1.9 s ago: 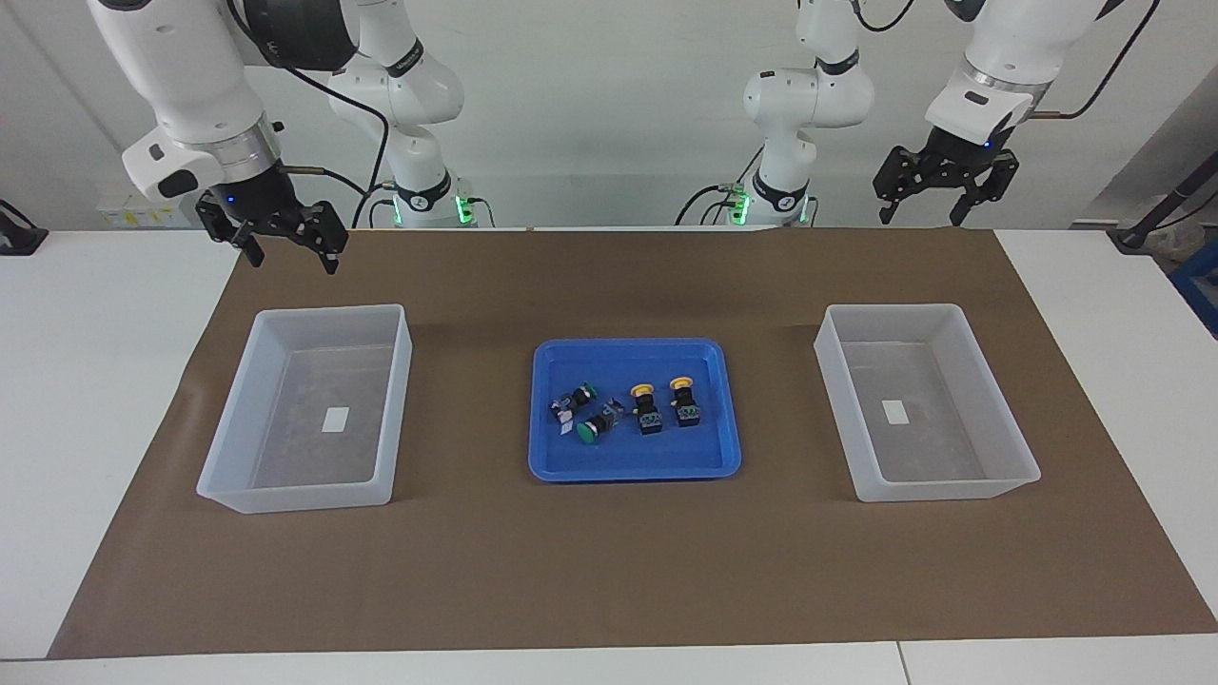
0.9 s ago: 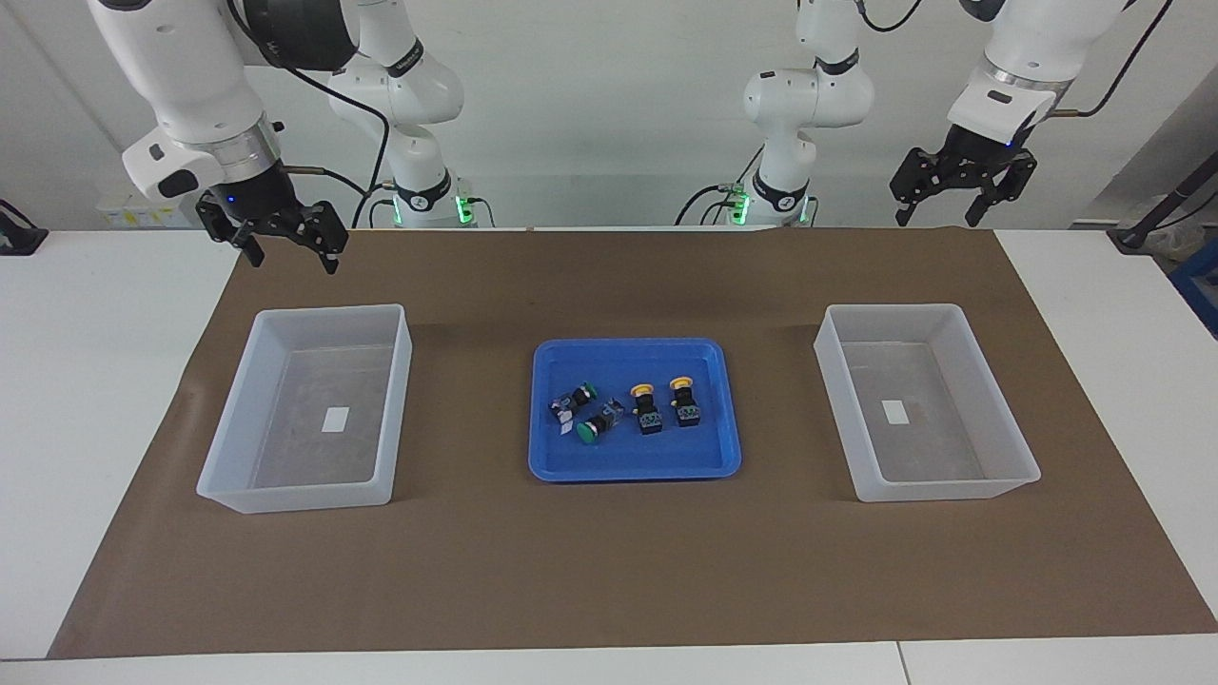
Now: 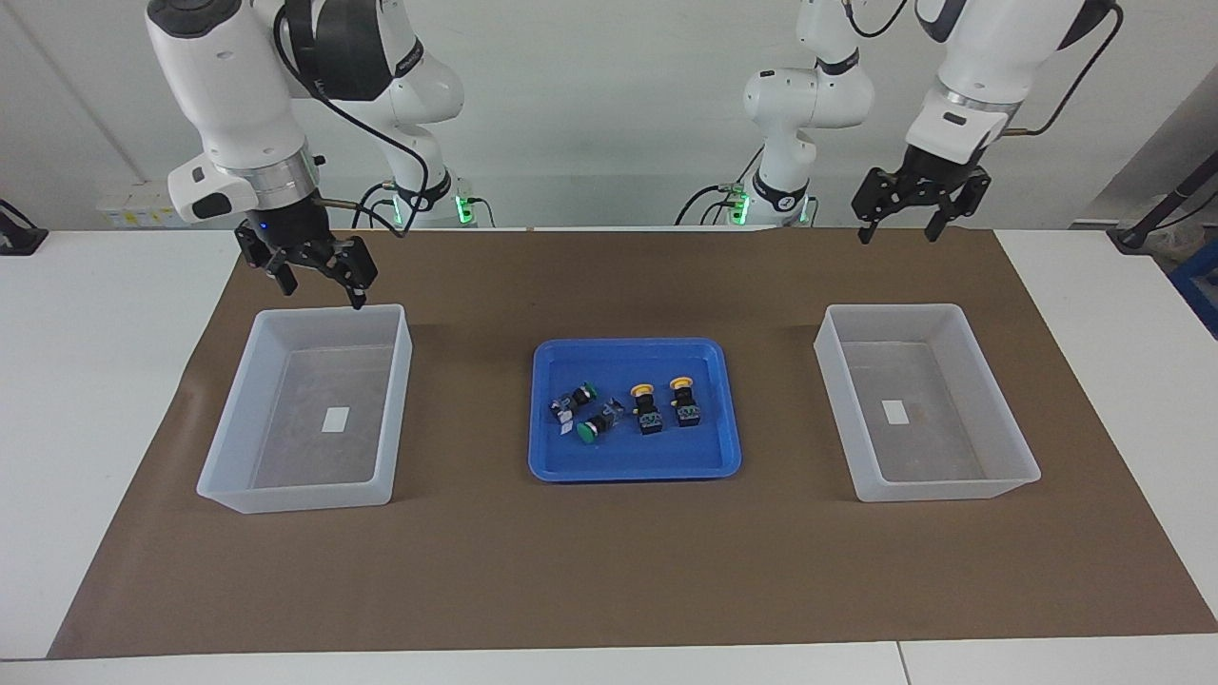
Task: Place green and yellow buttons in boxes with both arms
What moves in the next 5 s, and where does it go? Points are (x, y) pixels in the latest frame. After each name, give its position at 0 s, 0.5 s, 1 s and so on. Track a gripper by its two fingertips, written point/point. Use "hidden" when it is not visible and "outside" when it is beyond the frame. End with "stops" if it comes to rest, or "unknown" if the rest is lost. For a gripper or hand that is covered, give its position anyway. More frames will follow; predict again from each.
green push button: (573, 401) (573, 401) (573, 401) (573, 401) (573, 401) (571, 401) (561, 395) (517, 381) (436, 367) (377, 362) (350, 363)
yellow push button: (683, 401) (683, 401) (683, 401) (683, 401) (683, 401) (683, 401) (683, 401) (691, 397) (743, 383) (844, 387) (911, 393)
robot's left gripper: (844, 241)/(906, 239) (740, 294)/(798, 296) (689, 341)/(743, 340) (681, 369)/(733, 367) (662, 390)/(712, 389) (657, 395)/(704, 394) (669, 399)/(691, 399) (672, 400)/(689, 399) (721, 375)/(739, 373) (865, 380)/(884, 379) (911, 390)/(929, 389)
robot's right gripper: (302, 295)/(364, 310) (396, 335)/(448, 358) (473, 353)/(515, 384) (522, 366)/(556, 399) (538, 373)/(568, 405) (553, 379)/(582, 406) (560, 389)/(572, 401) (526, 372)/(536, 383) (443, 358)/(453, 369) (366, 354)/(380, 361) (301, 366)/(317, 368)

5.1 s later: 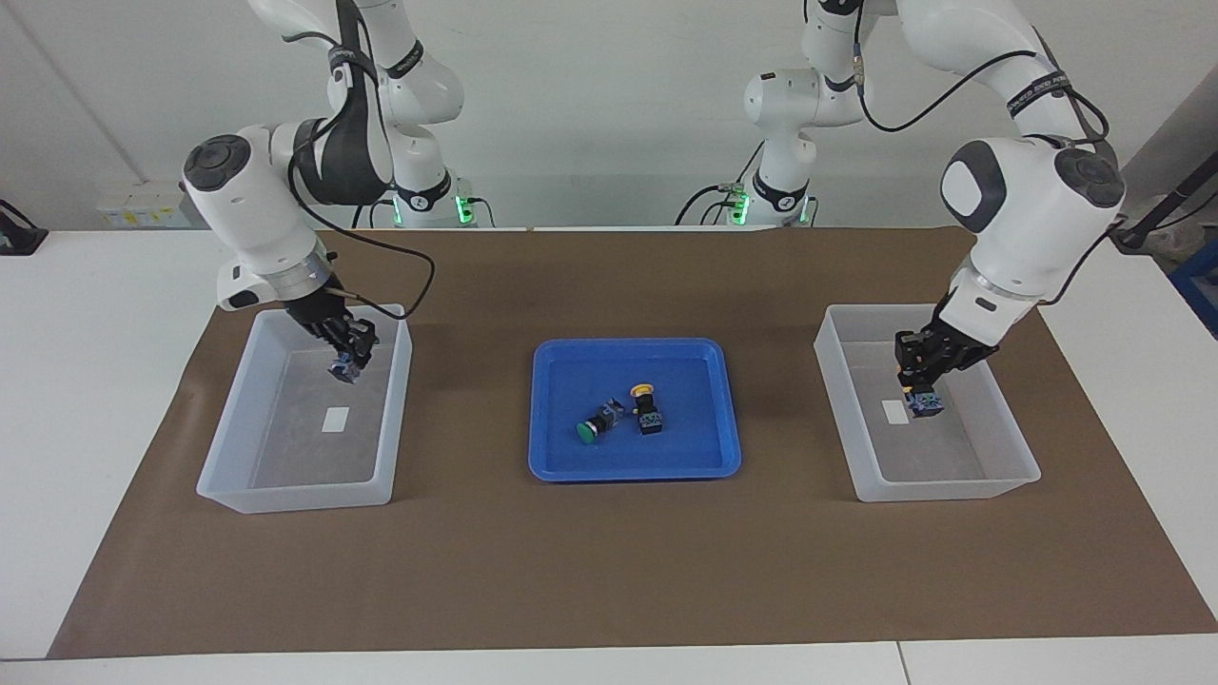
green push button: (346, 363) (304, 394) stops
yellow push button: (921, 394) (896, 407) (893, 409) stops
yellow push button: (645, 407) (645, 407) (645, 407) (645, 407) (645, 407) (645, 407) (645, 407) (645, 407) (646, 408) (667, 409) (736, 411)
robot's left gripper: (904, 392)/(922, 391) (883, 401)/(900, 400) (876, 402)/(906, 401) (896, 385)/(934, 385) (812, 385)/(849, 383) (725, 386)/(759, 384) (667, 392)/(698, 389) (632, 408)/(662, 405) (638, 410)/(655, 408) (649, 415)/(665, 413) (726, 411)/(743, 409)
robot's right gripper: (298, 369)/(314, 371) (301, 391)/(317, 391) (289, 386)/(327, 388) (291, 363)/(338, 370) (373, 351)/(418, 371) (440, 352)/(479, 380) (499, 370)/(532, 404) (538, 389)/(567, 426) (573, 399)/(601, 436) (575, 400)/(602, 435) (590, 415)/(599, 426)

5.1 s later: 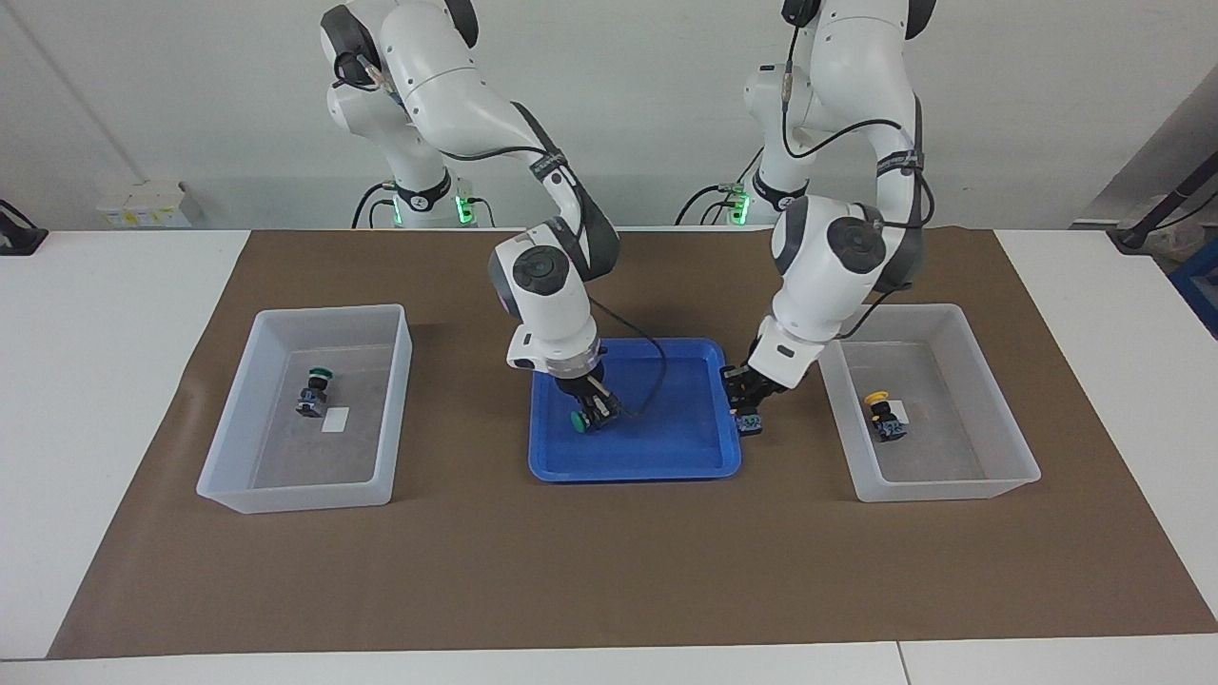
green push button: (594, 413) (582, 405) (478, 377) (363, 382) (342, 399) stops
yellow push button: (746, 411) (780, 394) (885, 394) (925, 405) (932, 410) (925, 414) stops
robot's left gripper: (737, 405)/(754, 402) (824, 382)/(843, 381) (913, 385)/(933, 385) (921, 402)/(940, 401) (923, 407)/(941, 405) (916, 404)/(946, 402) (938, 365)/(976, 364) (941, 310)/(985, 310) (911, 245)/(962, 248) (894, 254)/(947, 257) (897, 246)/(964, 249)
robot's right gripper: (590, 414)/(599, 426) (527, 389)/(537, 402) (410, 373)/(422, 383) (342, 388)/(356, 394) (338, 403)/(352, 408) (324, 401)/(354, 411) (298, 394)/(343, 407) (279, 368)/(335, 379) (295, 321)/(355, 328) (280, 283)/(343, 290) (271, 272)/(337, 277)

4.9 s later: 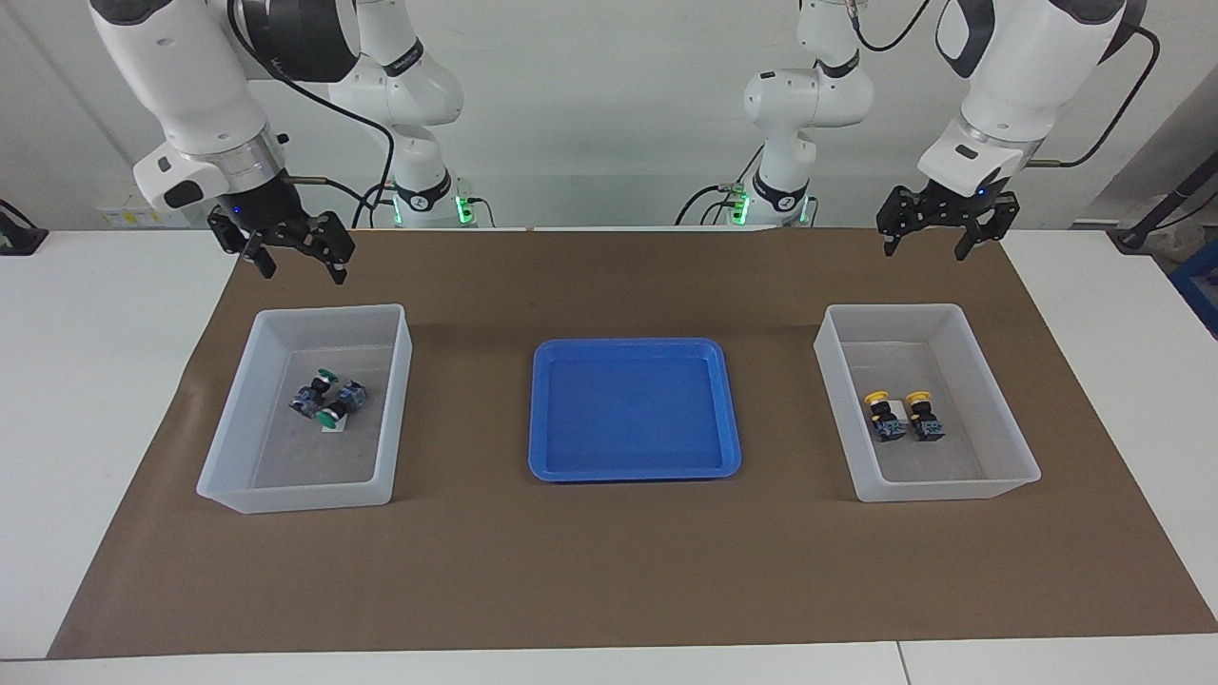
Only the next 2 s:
robot's left gripper: (893, 250)/(959, 253) (908, 234)/(978, 236) (906, 224)/(973, 228) stops

